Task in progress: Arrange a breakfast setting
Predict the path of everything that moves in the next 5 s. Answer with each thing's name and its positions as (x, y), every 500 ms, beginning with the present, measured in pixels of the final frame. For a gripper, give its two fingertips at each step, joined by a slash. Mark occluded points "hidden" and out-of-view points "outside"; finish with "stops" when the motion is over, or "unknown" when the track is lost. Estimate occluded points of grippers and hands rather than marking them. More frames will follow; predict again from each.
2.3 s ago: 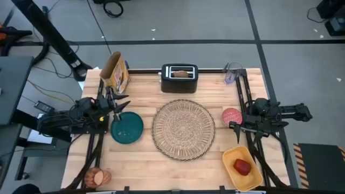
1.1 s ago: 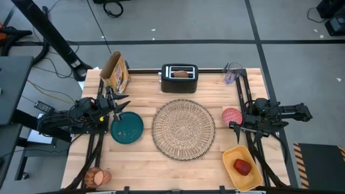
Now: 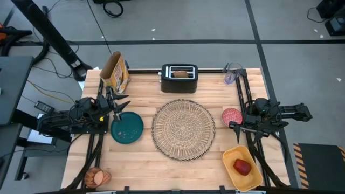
robot's left gripper: (129, 96)/(130, 101) (128, 95)/(129, 100) (125, 93)/(126, 97) (142, 95)/(144, 99) (153, 98)/(155, 102) (166, 101)/(167, 105) (166, 102)/(167, 106) (167, 102)/(168, 107) (167, 98)/(168, 103) stops
robot's right gripper: (252, 147)/(238, 143) (252, 147)/(238, 143) (252, 147)/(238, 143) (252, 147)/(238, 143) (252, 147)/(238, 143) (252, 147)/(238, 143) (254, 145)/(240, 142) (223, 112)/(218, 104) (209, 108)/(212, 101) (217, 118)/(225, 112) (221, 123)/(229, 119)

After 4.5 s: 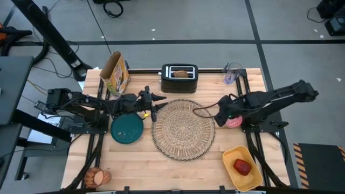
pink patterned bowl: (232, 117) (232, 117) (229, 116) (213, 113) (189, 123) (183, 124) stops
robot's left gripper: (167, 98)/(168, 103) (167, 98)/(168, 103) (167, 98)/(168, 102) (166, 100)/(168, 105) (163, 103)/(164, 108) (161, 103)/(162, 108) stops
robot's right gripper: (217, 118)/(225, 112) (221, 123)/(229, 119) (223, 122)/(224, 122) (209, 121)/(209, 121) (195, 133)/(195, 133) (189, 135)/(189, 134) (188, 136)/(187, 133) (191, 133)/(189, 128) (212, 96)/(216, 92) (227, 76)/(232, 73) (230, 73)/(234, 70)

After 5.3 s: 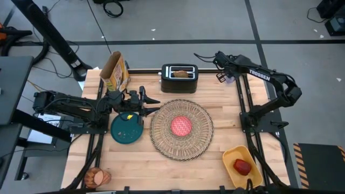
iridescent spoon: (233, 76) (232, 75) (231, 74) (230, 69) (218, 100) (203, 128) (205, 129) (204, 134) (204, 129) stops
robot's left gripper: (160, 102)/(160, 108) (160, 103)/(160, 108) (160, 102)/(160, 108) (160, 102)/(160, 108) (155, 108)/(154, 115) (154, 116)/(152, 123) (154, 117)/(152, 123) (154, 117)/(152, 123) (154, 117)/(152, 123) (157, 112)/(155, 118) (157, 118)/(156, 125)
robot's right gripper: (232, 72)/(234, 70) (234, 69)/(234, 69) (241, 64)/(241, 63) (244, 54)/(244, 54) (223, 90)/(223, 89) (206, 114)/(205, 114) (206, 116)/(206, 116) (202, 121)/(202, 121) (202, 118)/(201, 116) (205, 109)/(205, 106) (216, 137)/(217, 134)

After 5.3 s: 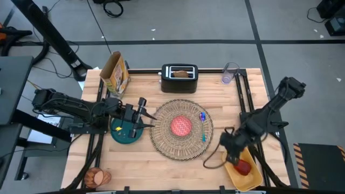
red apple: (242, 167) hidden hidden (231, 156) (231, 156) (230, 153) (215, 137) (186, 112) (171, 103) (169, 103) (168, 105)
robot's left gripper: (157, 120)/(155, 126) (155, 127)/(153, 133) (154, 129)/(152, 135) (154, 130)/(152, 136) (154, 130)/(152, 136) (154, 130)/(152, 136) (154, 129)/(152, 135) (147, 116)/(146, 122) (144, 115)/(144, 121) stops
robot's right gripper: (231, 157)/(232, 154) (250, 181)/(253, 177) (239, 172)/(243, 168) (234, 169)/(239, 165) (232, 166)/(236, 164) (241, 162)/(241, 162) (225, 142)/(225, 142) (194, 109)/(193, 109) (173, 95)/(173, 94) (169, 97)/(169, 97) (171, 100)/(171, 100)

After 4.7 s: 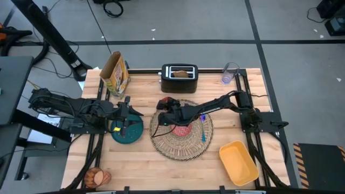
robot's left gripper: (144, 115)/(143, 121) (144, 115)/(143, 121) (144, 115)/(143, 121) (145, 114)/(144, 120) (153, 107)/(153, 113) (161, 87)/(162, 93) (165, 84)/(167, 92) (168, 92)/(169, 101) (166, 102)/(166, 110) (157, 115)/(157, 123) (145, 122)/(145, 129)
robot's right gripper: (170, 97)/(169, 97) (171, 101)/(170, 101) (171, 103)/(168, 102) (177, 103)/(174, 101) (189, 111)/(189, 106) (189, 117)/(189, 112) (191, 111)/(193, 105) (194, 112)/(196, 104) (199, 114)/(200, 106) (199, 111)/(200, 104) (199, 109)/(201, 102)

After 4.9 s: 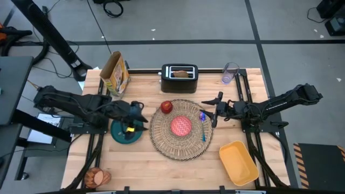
teal plate: (127, 128) (127, 128) (127, 128) (127, 128) (127, 128) (129, 125) (133, 123) stops
robot's left gripper: (148, 122)/(147, 129) (134, 126)/(135, 133) (126, 136)/(128, 142) (123, 141)/(125, 148) (136, 136)/(138, 142) (137, 137)/(138, 140) (137, 138)/(137, 138) (138, 138)/(138, 139) (139, 138)/(139, 139) (137, 137)/(138, 140) (139, 138)/(140, 144)
robot's right gripper: (199, 109)/(201, 102) (199, 108)/(201, 101) (199, 112)/(201, 105) (194, 121)/(196, 112) (196, 134)/(196, 125) (196, 135)/(196, 127) stops

